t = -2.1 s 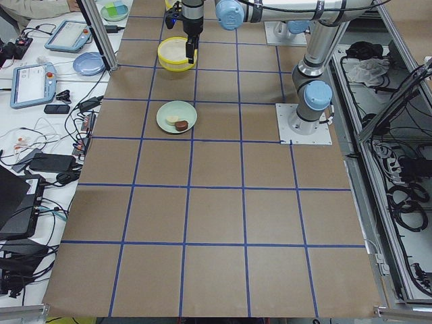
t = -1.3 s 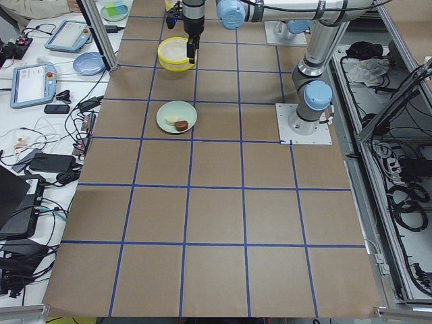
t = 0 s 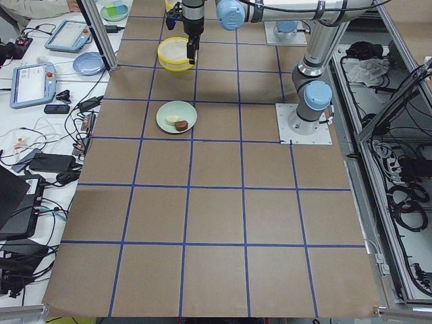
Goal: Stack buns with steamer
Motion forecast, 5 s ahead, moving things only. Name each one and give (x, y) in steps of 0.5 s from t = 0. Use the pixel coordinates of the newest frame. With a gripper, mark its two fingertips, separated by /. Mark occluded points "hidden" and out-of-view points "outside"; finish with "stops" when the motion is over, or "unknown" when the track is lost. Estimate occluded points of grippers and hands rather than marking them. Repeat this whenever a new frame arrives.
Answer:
pale cream bun: (172, 119) (172, 119) (172, 119) (172, 119) (172, 119) (172, 119) (172, 119) (171, 117) (164, 105) (163, 88) (166, 66)
robot's left gripper: (192, 64)/(196, 51) (193, 64)/(197, 51) (192, 66)/(196, 52) (183, 87)/(187, 73) (176, 104)/(181, 90) (171, 121)/(175, 108) (167, 125)/(170, 111) (165, 124)/(167, 117) (160, 114)/(160, 113) (153, 82)/(153, 81) (154, 53)/(154, 52)
robot's right gripper: outside outside outside outside (190, 2)/outside (193, 5)/outside (191, 8)/(191, 3) (191, 10)/(191, 7) (191, 9)/(191, 9) (190, 6)/(190, 6) outside

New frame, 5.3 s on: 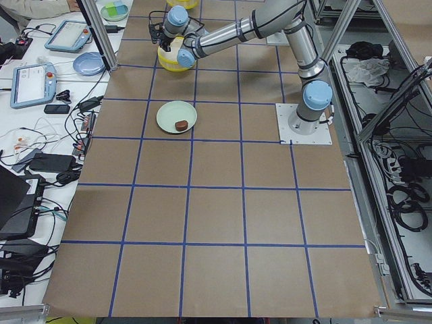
brown bun: (182, 126) (182, 126) (182, 126) (182, 126) (182, 126) (182, 126) (182, 125) (182, 125) (179, 122) (174, 118) (171, 114)
yellow steamer tier: (182, 1) (181, 1) (179, 2) (177, 9) (174, 18) (176, 29) (177, 37) (175, 40) stops
robot's left gripper: (162, 47)/(162, 46) (170, 51)/(168, 45) (166, 53)/(161, 37) (160, 63)/(157, 47) (166, 91)/(166, 76) (175, 117)/(175, 104) (178, 128)/(178, 116) (179, 128)/(179, 123) (176, 124)/(176, 122) (169, 119)/(169, 117) (168, 117)/(168, 115)
robot's right gripper: outside outside outside (184, 4)/(184, 4) (183, 19)/(184, 18) (187, 30)/(188, 30) (188, 35)/(188, 34) (186, 37)/(186, 36) stops

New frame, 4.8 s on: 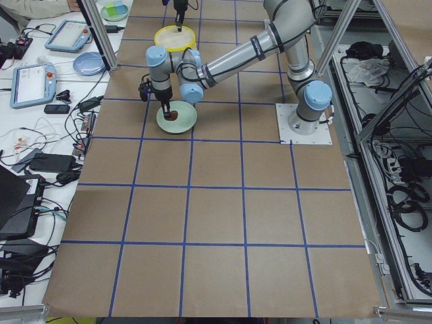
brown bun: (171, 115) (170, 113) (169, 111) (169, 107) (169, 100) (167, 79) (166, 55) (169, 41) (171, 35) (170, 38) (168, 40)
robot's left gripper: (168, 117)/(168, 116) (167, 115)/(167, 114) (167, 113)/(166, 112) (167, 112)/(167, 111) (167, 105)/(166, 104) (165, 84)/(165, 83) (161, 57)/(160, 56) (162, 37)/(161, 35) (170, 37)/(169, 35) (176, 34)/(168, 23) (173, 42)/(165, 26)
robot's right gripper: (186, 40)/(186, 39) (186, 40)/(187, 39) (186, 40)/(187, 40) (186, 41)/(187, 39) (184, 39)/(188, 32) (193, 19)/(196, 11) outside outside outside outside outside

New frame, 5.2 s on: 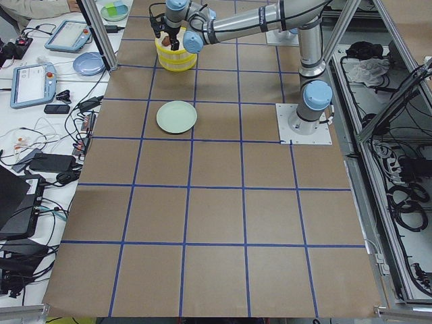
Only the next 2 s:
robot's left gripper: (173, 51)/(167, 34) (179, 71)/(178, 57) (193, 80)/(192, 66) (190, 74)/(189, 59) (193, 64)/(193, 49)

